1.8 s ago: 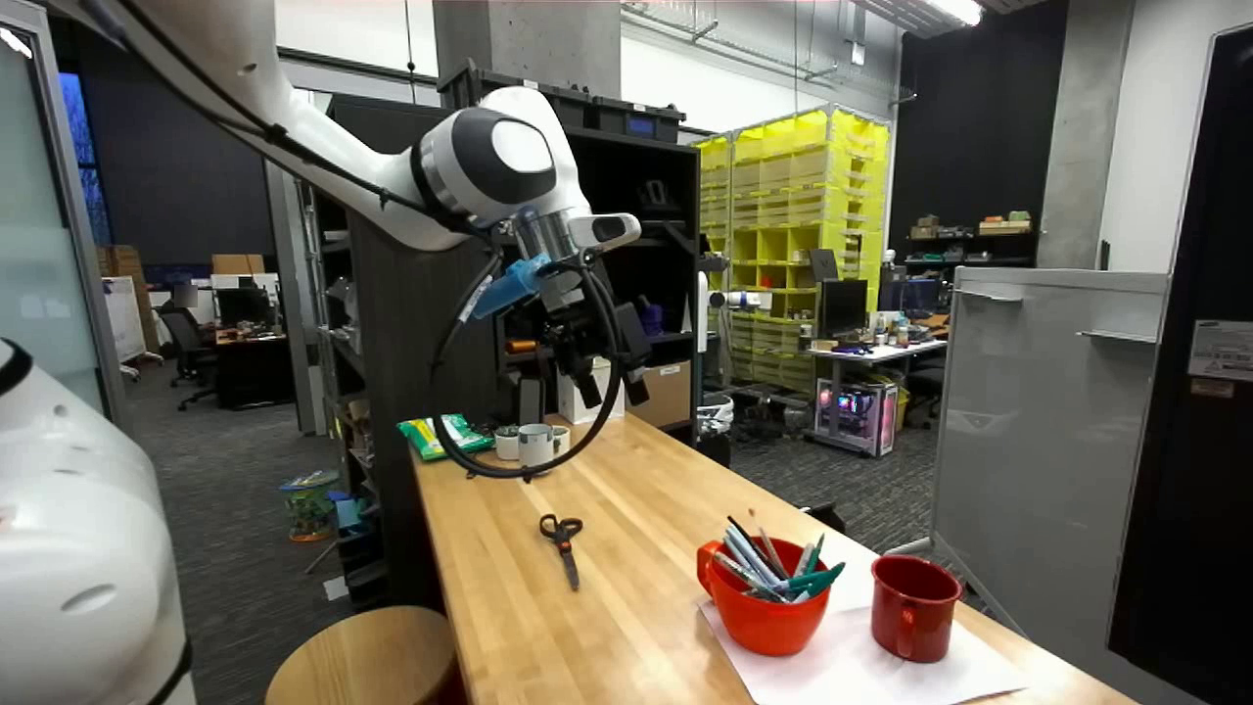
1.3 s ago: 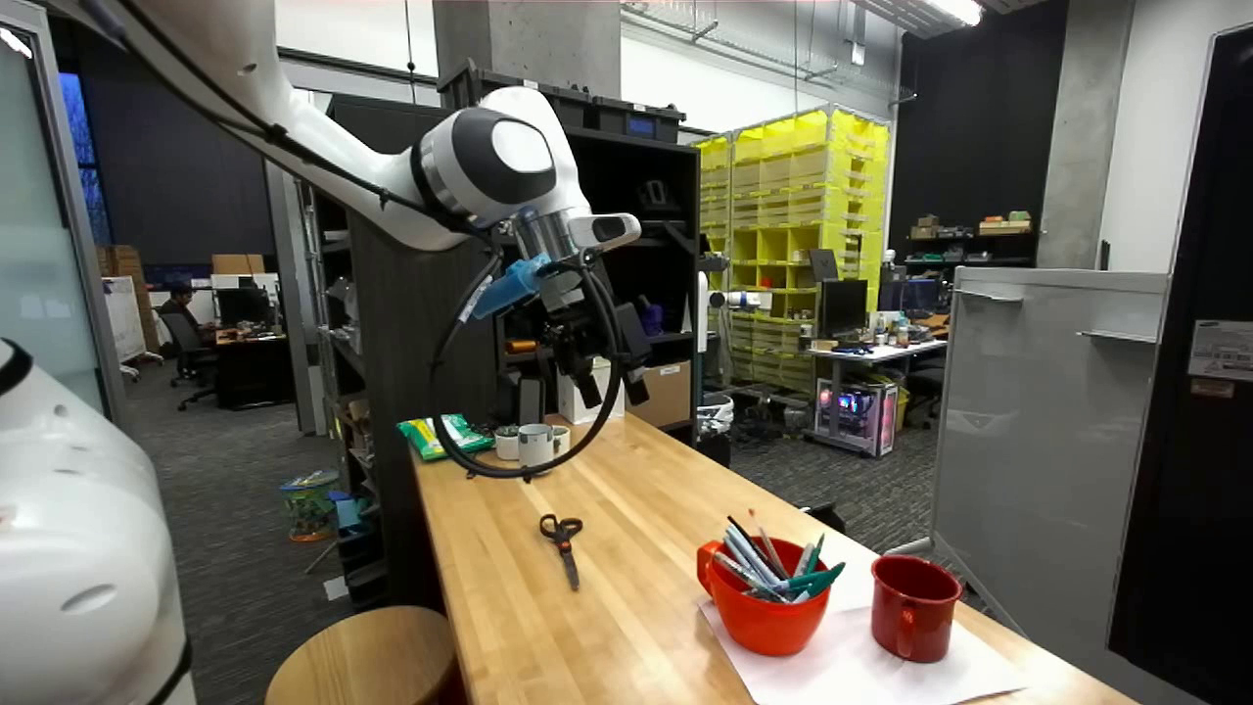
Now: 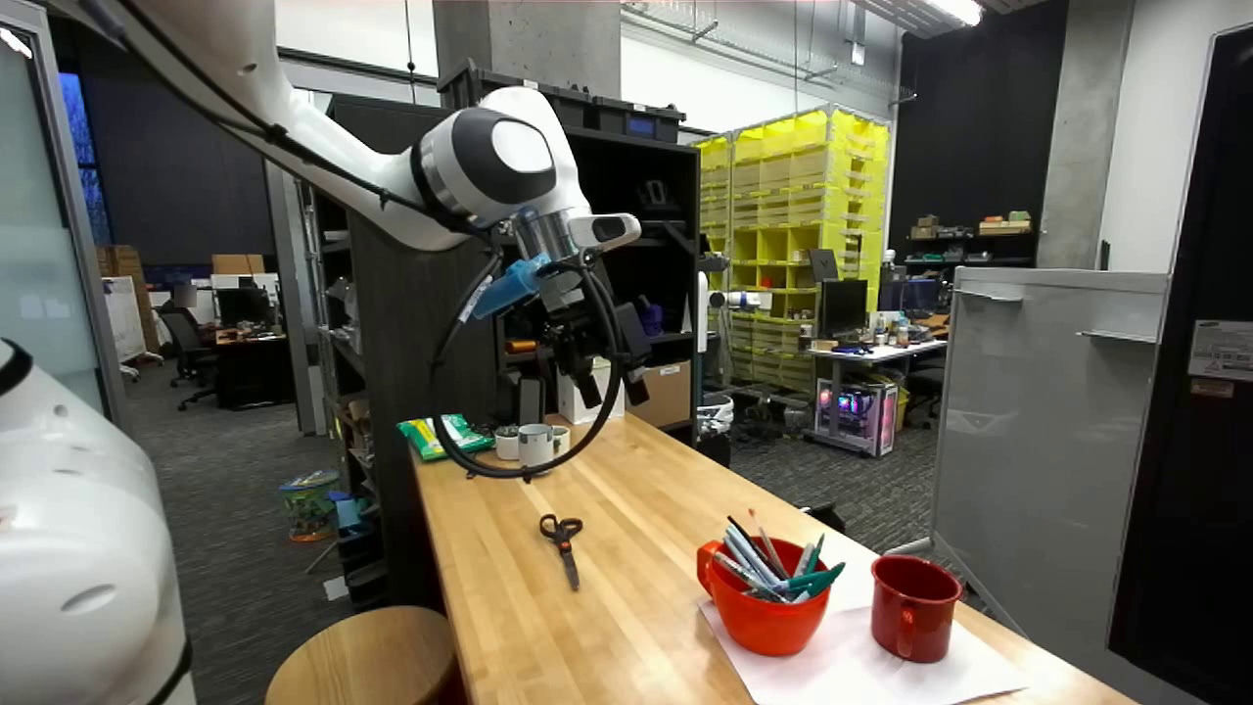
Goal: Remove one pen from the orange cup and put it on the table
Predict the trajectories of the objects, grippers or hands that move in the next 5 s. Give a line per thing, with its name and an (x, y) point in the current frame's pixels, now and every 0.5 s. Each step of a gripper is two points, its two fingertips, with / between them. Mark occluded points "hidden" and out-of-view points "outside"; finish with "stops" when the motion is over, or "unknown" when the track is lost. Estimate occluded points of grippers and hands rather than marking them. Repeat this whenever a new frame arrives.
gripper: (642, 406)/(599, 409) (643, 406)/(600, 409) (686, 408)/(640, 403) (711, 413)/(663, 405) (711, 413)/(663, 404) (711, 413)/(663, 404) (711, 413)/(664, 405) (705, 432)/(658, 420) (731, 456)/(684, 434) (751, 459)/(701, 436) (770, 449)/(719, 428)

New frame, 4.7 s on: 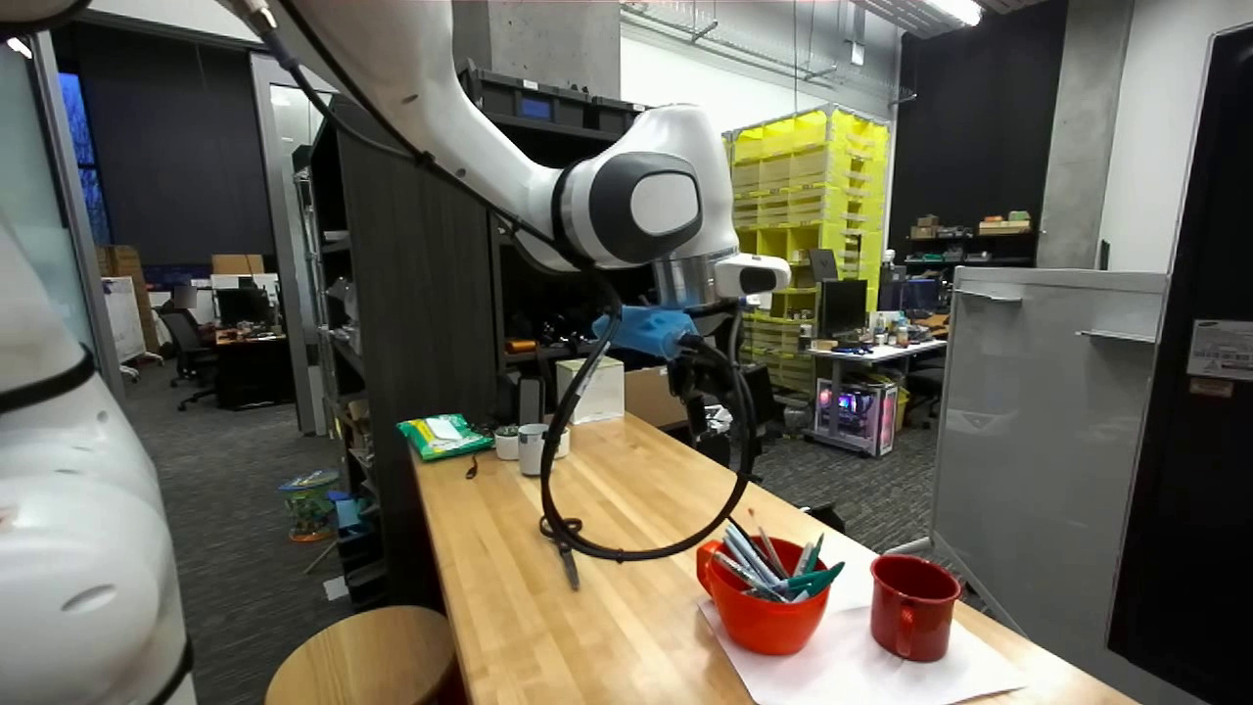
gripper: (753, 459)/(703, 436) (788, 448)/(736, 428) (791, 470)/(742, 445) (793, 507)/(743, 476) (793, 527)/(744, 495) (793, 528)/(744, 495) (793, 528)/(744, 495) (794, 534)/(745, 500) (813, 558)/(763, 519) (822, 565)/(774, 524) (836, 581)/(789, 538)

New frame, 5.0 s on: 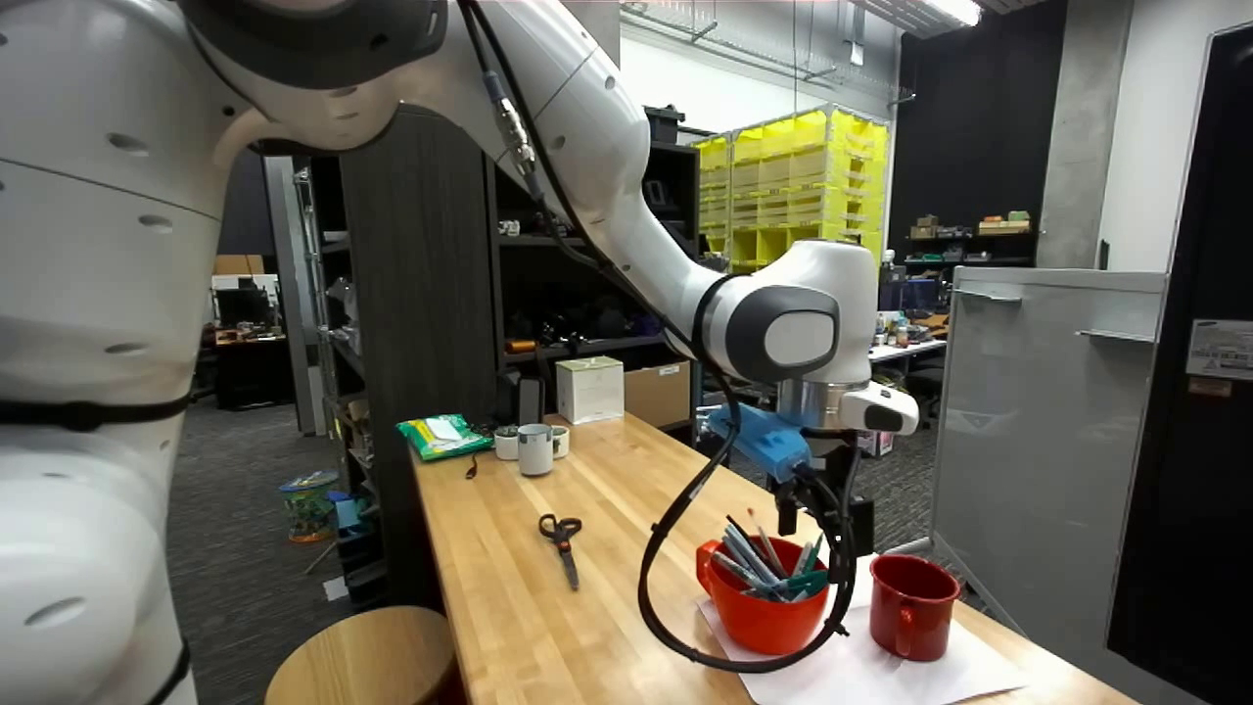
gripper: (836, 581)/(789, 538) (851, 600)/(802, 553) (861, 609)/(814, 559) (871, 612)/(823, 562) (879, 621)/(830, 570) (865, 607)/(843, 583) (846, 588)/(845, 588) (837, 576)/(837, 576) (838, 579)/(819, 562) (853, 584)/(809, 545) (839, 591)/(797, 547)

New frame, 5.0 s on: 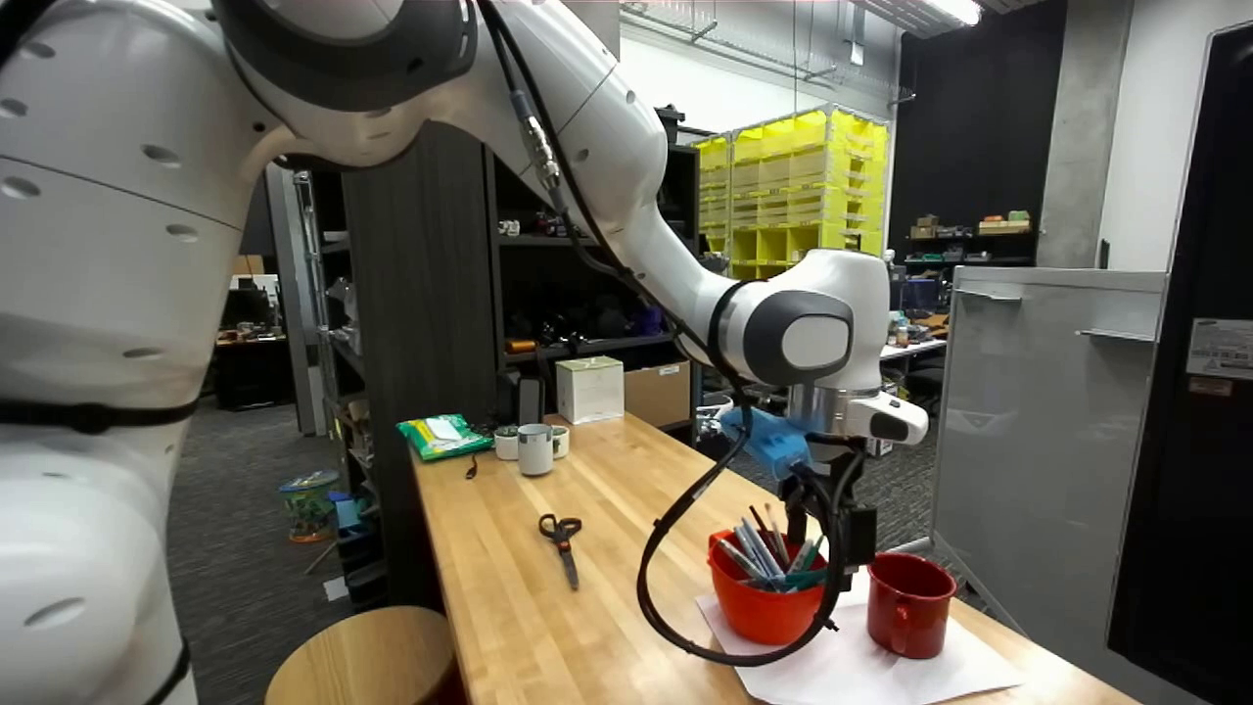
orange cup: (767, 587) (767, 587) (767, 587) (767, 587) (771, 584) (776, 577) (777, 572) stops
gripper: (839, 591)/(797, 547) (838, 590)/(799, 545) (836, 591)/(803, 544) (840, 595)/(811, 547) (846, 611)/(819, 560) (842, 599)/(829, 575) (831, 585)/(830, 583) (824, 573)/(824, 573) (821, 560)/(821, 560) (824, 557)/(819, 551) (826, 565)/(803, 537)

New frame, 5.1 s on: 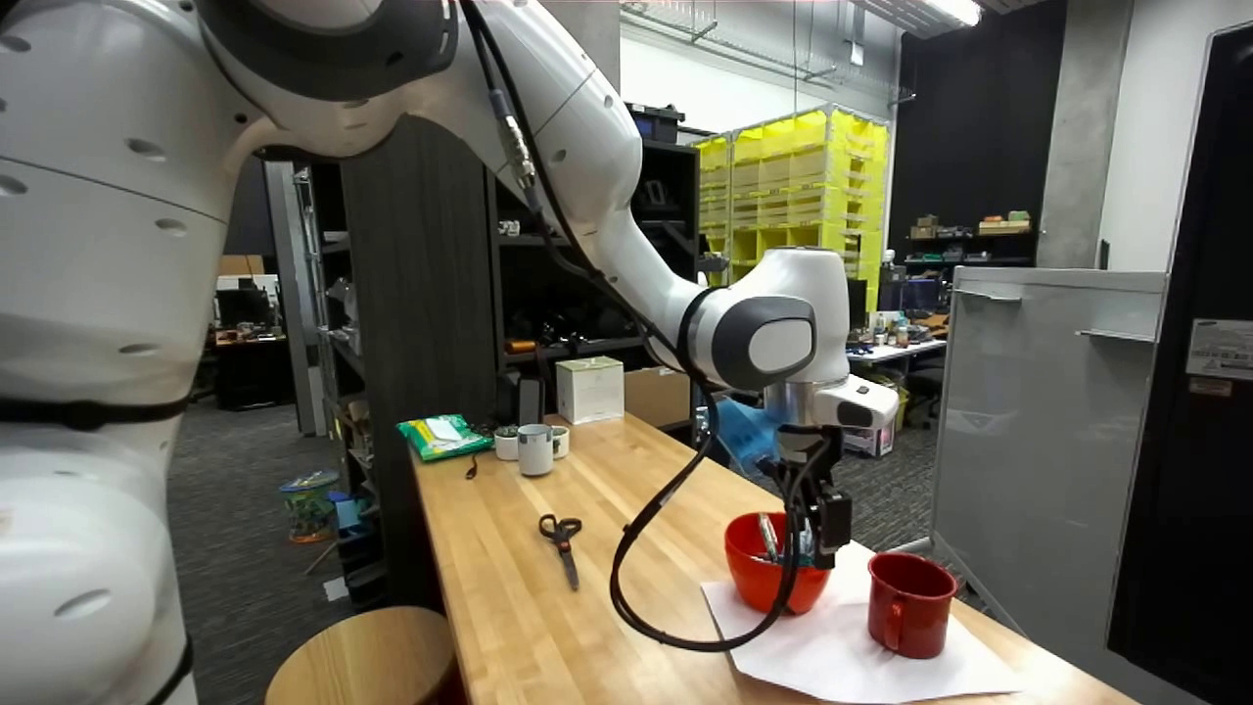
green-capped pen: (793, 566) (791, 568) (789, 568) (787, 567) (783, 553) (783, 527) (787, 496) (783, 470) (769, 458) (745, 457) (717, 477)
gripper: (825, 568)/(798, 534) (812, 575)/(789, 544) (802, 567)/(793, 556) (801, 556)/(795, 546) (794, 533)/(788, 526) (794, 498)/(789, 493) (795, 468)/(789, 465) (789, 434)/(783, 431) (774, 414)/(768, 412) (743, 408)/(737, 406) (717, 430)/(711, 429)

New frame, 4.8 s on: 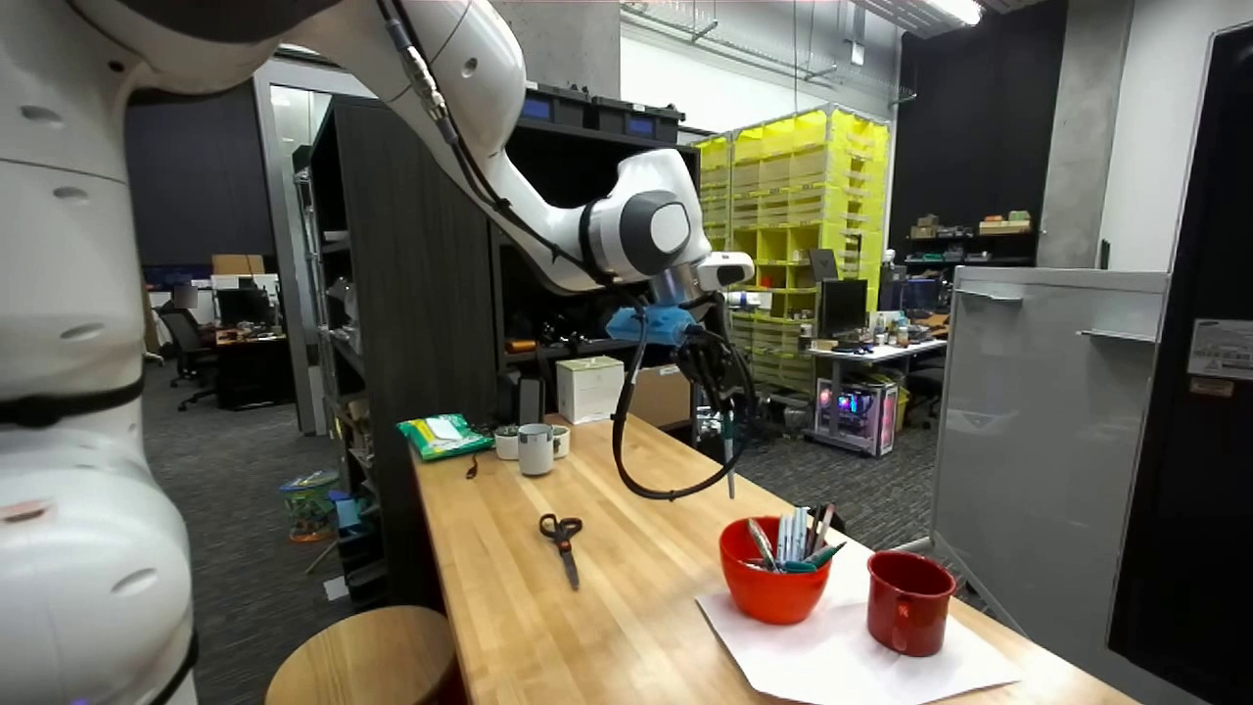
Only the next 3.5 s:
green-capped pen: (728, 458) (702, 503) (691, 527) (657, 556) stops
gripper: (726, 413)/(721, 412) (699, 461)/(692, 460) (674, 486)/(668, 486) (660, 496)/(653, 497) (662, 492)/(654, 494) (704, 464)/(671, 468) (746, 436)/(699, 420) (784, 457)/(731, 425)

